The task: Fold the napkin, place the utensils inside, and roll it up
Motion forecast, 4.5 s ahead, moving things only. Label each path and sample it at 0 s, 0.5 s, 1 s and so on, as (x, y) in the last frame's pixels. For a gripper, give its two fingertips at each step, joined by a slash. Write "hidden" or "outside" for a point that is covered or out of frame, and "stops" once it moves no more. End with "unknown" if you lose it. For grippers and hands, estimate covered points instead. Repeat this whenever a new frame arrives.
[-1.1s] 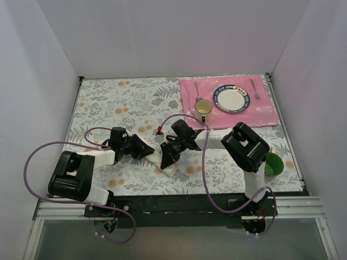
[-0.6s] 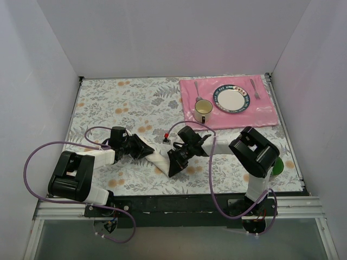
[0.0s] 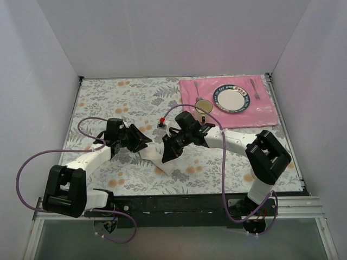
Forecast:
rolled white napkin: (154, 155) (154, 155) (154, 155) (154, 155) (154, 155) (155, 147) (156, 130) (157, 114) (157, 97) (157, 97)
robot's left gripper: (147, 145)/(152, 140) (143, 154)/(149, 144) (143, 156)/(148, 146) (143, 159)/(148, 149) (143, 156)/(148, 148) (144, 154)/(147, 148) (147, 138)/(150, 134) (150, 112)/(152, 109) (150, 97)/(152, 93) (140, 109)/(146, 99)
robot's right gripper: (162, 161)/(162, 161) (169, 156)/(169, 156) (176, 154)/(176, 154) (177, 153)/(177, 153) (177, 153)/(177, 153) (178, 153)/(178, 153) (181, 149)/(181, 149) (184, 145)/(184, 145) (188, 143)/(188, 143) (190, 141)/(190, 141)

